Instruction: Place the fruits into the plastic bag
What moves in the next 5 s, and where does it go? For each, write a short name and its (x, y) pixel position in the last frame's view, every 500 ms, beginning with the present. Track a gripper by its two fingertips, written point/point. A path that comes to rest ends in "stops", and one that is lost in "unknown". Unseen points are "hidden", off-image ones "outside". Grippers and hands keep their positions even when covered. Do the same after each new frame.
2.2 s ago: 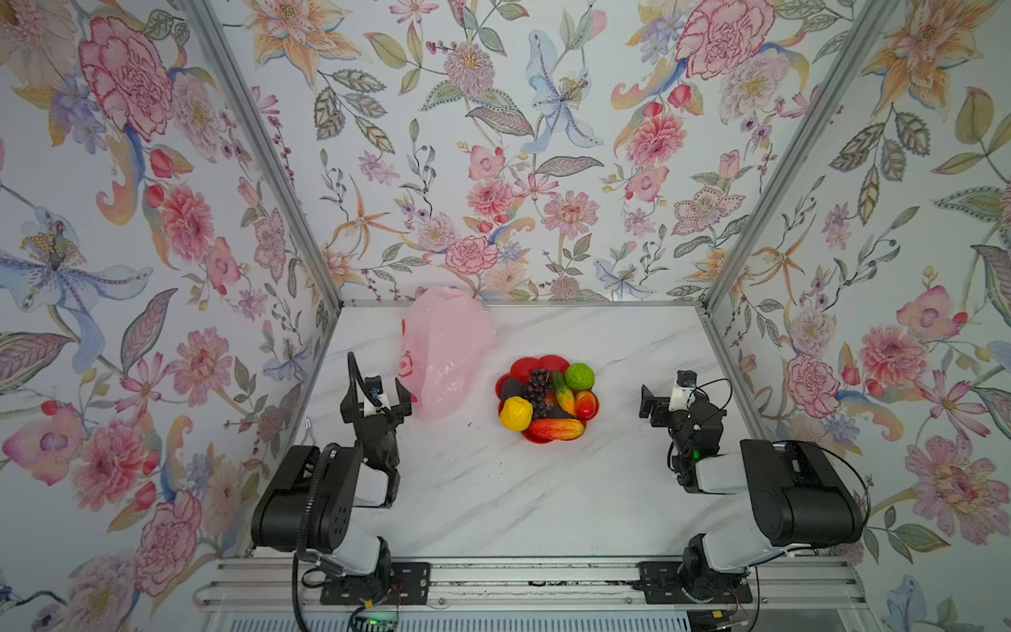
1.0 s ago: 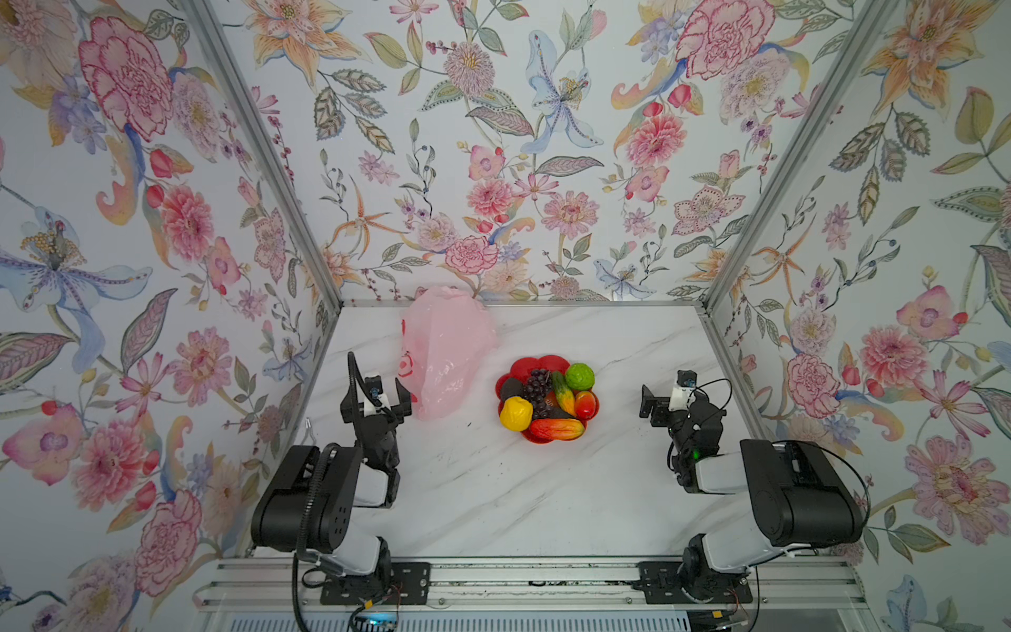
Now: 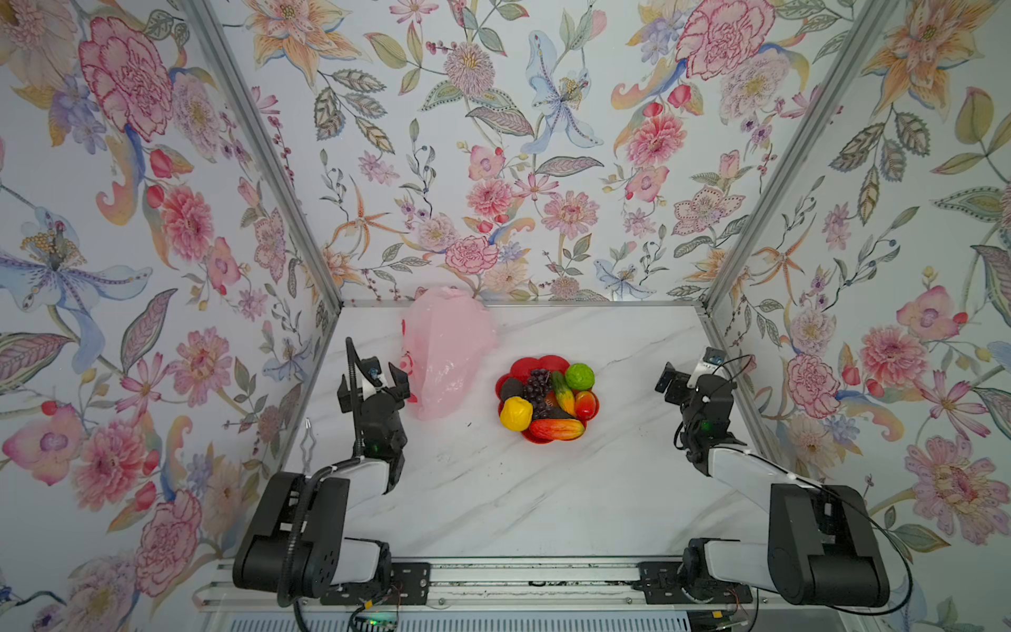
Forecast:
pink plastic bag: (445, 348) (445, 348) (445, 348) (445, 348) (445, 348) (438, 341) (455, 318) (488, 301) (496, 302) (492, 308) (485, 314)
robot's left gripper: (345, 375)/(388, 364) (377, 347)/(416, 332) (431, 331)/(472, 334) (478, 311)/(512, 330) (474, 323)/(500, 347) (460, 333)/(473, 346) (462, 326)/(463, 326) (465, 231)/(467, 231) (482, 263)/(483, 263) (474, 269)/(475, 269) (459, 263)/(460, 263)
robot's right gripper: (669, 364)/(710, 376) (635, 334)/(665, 353) (577, 334)/(606, 350) (574, 324)/(602, 341) (575, 324)/(601, 342) (575, 326)/(601, 346) (566, 323)/(593, 342) (554, 287)/(580, 305) (582, 253)/(606, 271) (557, 231)/(571, 259) (554, 236)/(579, 239)

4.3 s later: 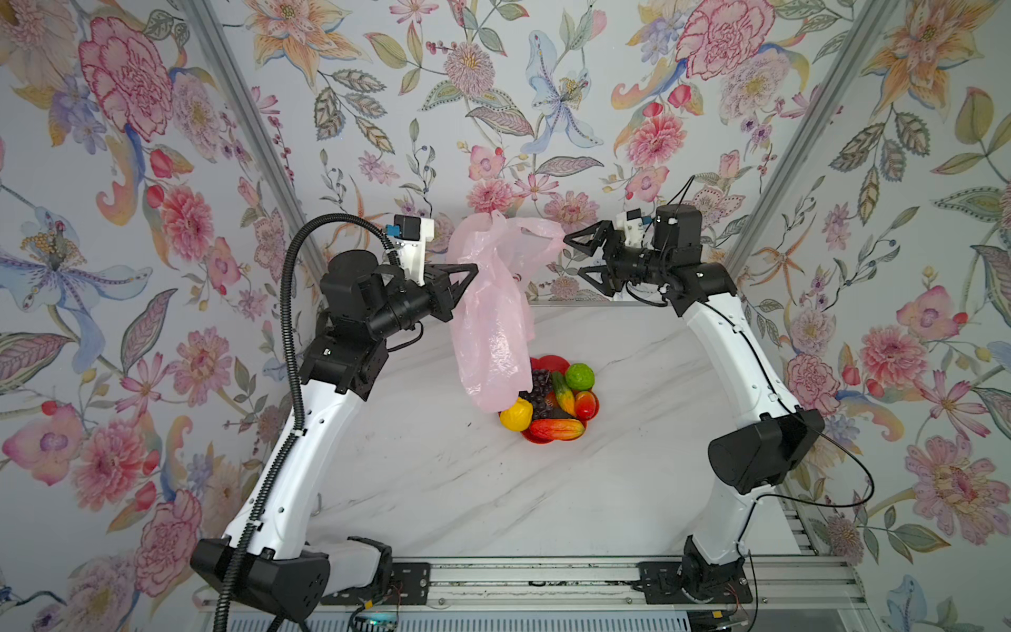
pink plastic bag: (494, 307) (488, 312) (481, 318) (489, 316) (541, 291) (587, 292) (536, 313) (530, 321) (508, 300) (483, 289) (484, 295)
robot's left gripper: (475, 268)/(476, 268) (463, 269)/(464, 269) (462, 271)/(462, 271) (463, 279)/(463, 279) (421, 275)/(447, 266) (440, 283)/(472, 274) (458, 268)/(498, 266) (477, 286)/(479, 286) (468, 246)/(469, 246) (462, 240)/(463, 240) (455, 226)/(456, 226)
robot's right gripper: (565, 238)/(579, 270) (555, 227)/(575, 241) (538, 245)/(566, 238) (541, 250)/(542, 250) (603, 221)/(604, 221) (591, 217)/(592, 218) (568, 216)/(568, 216) (566, 229)/(566, 230) (585, 246)/(603, 255) (552, 273)/(567, 300) (552, 342)/(560, 362)

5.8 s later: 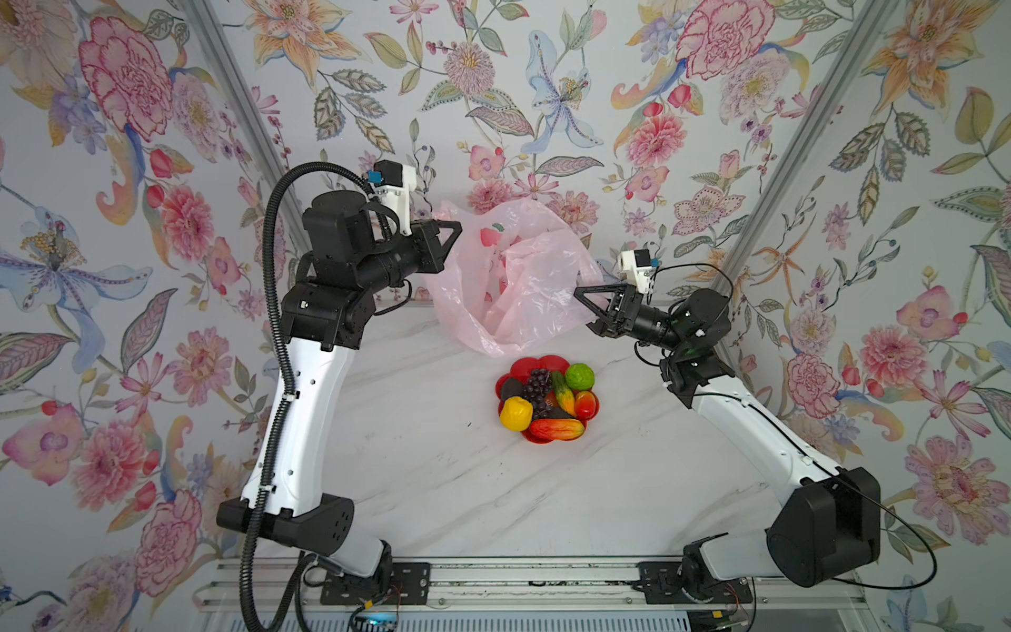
pink plastic bag: (510, 278) (511, 291) (505, 299) (497, 291) (479, 226) (463, 204) (447, 182) (427, 186) (451, 290) (454, 319) (449, 307)
robot's left gripper: (458, 226)/(459, 226) (456, 234)/(457, 234) (452, 236)/(454, 236) (436, 285)/(437, 285) (436, 174)/(438, 174) (419, 335)/(420, 334) (395, 252)/(397, 251) (368, 253)/(371, 252) (403, 303)/(404, 302) (417, 285)/(418, 285) (407, 174)/(409, 174)
robot's right gripper: (575, 292)/(568, 303) (582, 279)/(572, 288) (559, 303)/(557, 306) (580, 290)/(581, 291) (551, 225)/(552, 225) (517, 317)/(518, 316) (528, 249)/(530, 249) (551, 212)/(552, 212) (502, 286)/(504, 286) (513, 284)/(514, 284) (555, 139)/(557, 139)

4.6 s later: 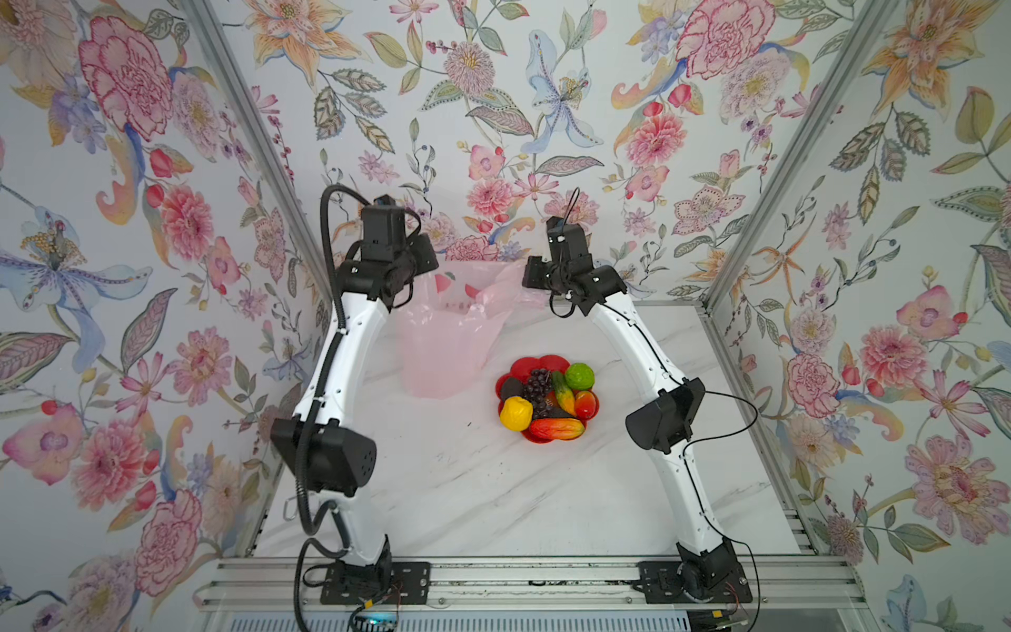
pink plastic bag: (453, 321) (448, 303) (450, 292) (458, 302) (476, 183) (453, 256) (463, 245) (422, 186) (452, 286) (456, 332) (453, 336)
robot's left gripper: (424, 248)/(426, 248) (383, 204)/(385, 204) (431, 317)/(433, 316) (416, 266)/(417, 266) (437, 133)/(439, 133) (435, 315)/(436, 314) (400, 206)/(402, 206) (433, 295)/(435, 295) (426, 327)/(428, 327) (425, 372)/(426, 372) (435, 378)/(436, 378)
robot's right gripper: (527, 266)/(528, 266) (579, 150)/(580, 149) (506, 311)/(507, 310) (519, 268)/(520, 268) (535, 153)/(537, 153) (528, 291)/(529, 291) (523, 184)/(525, 184) (517, 264)/(518, 264) (500, 283)/(502, 283) (510, 308)/(511, 308) (521, 299)/(525, 298)

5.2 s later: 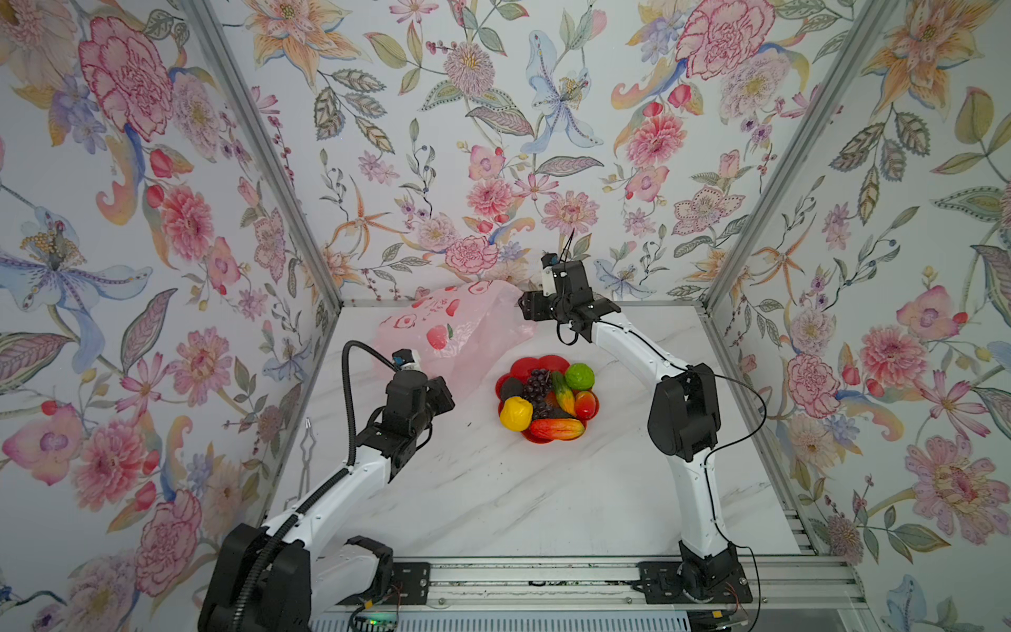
round green fruit: (578, 378) (578, 378) (578, 378) (578, 378) (578, 378) (578, 378) (578, 378) (579, 378) (580, 376) (579, 360) (554, 325)
robot's right gripper: (520, 301)/(544, 299) (549, 296)/(582, 301) (563, 338)/(601, 345) (565, 379)/(605, 381) (565, 378)/(603, 381) (564, 371)/(599, 376) (564, 370)/(596, 375) (564, 375)/(595, 380) (567, 375)/(592, 379) (565, 355)/(590, 361) (544, 314)/(564, 326)

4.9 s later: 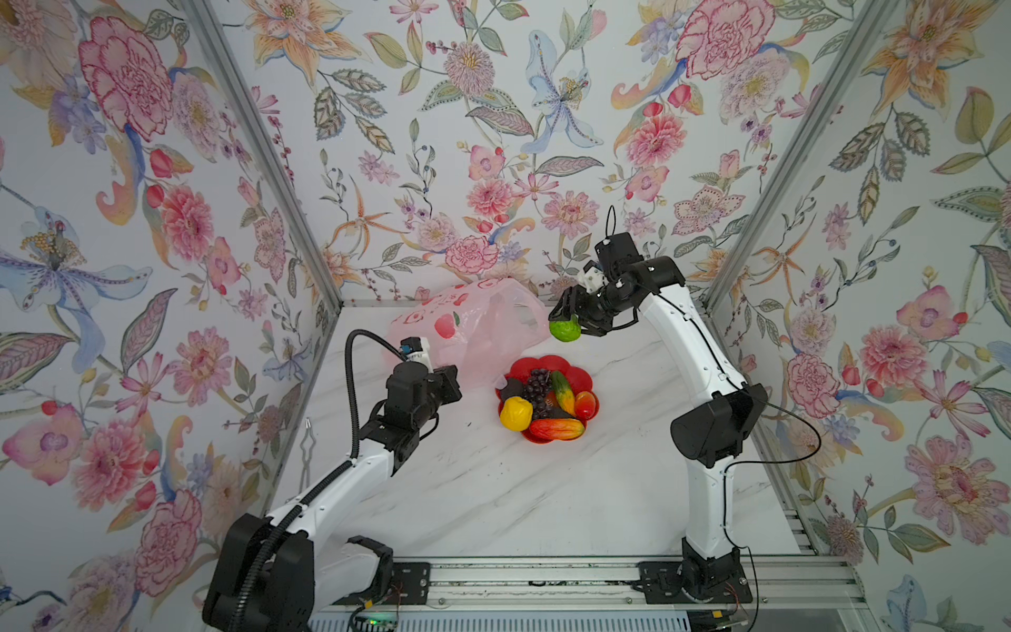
round green fruit: (564, 325) (520, 328) (503, 338) (492, 355) (485, 354) (478, 361) hidden hidden hidden hidden hidden
robot's right gripper: (550, 318)/(572, 330) (501, 322)/(519, 336) (490, 328)/(505, 344) (481, 347)/(495, 363) (475, 343)/(490, 360) (474, 344)/(490, 363) (472, 341)/(491, 362) (472, 341)/(491, 362) (482, 340)/(504, 358) (505, 365)/(541, 375) (500, 405)/(539, 408)

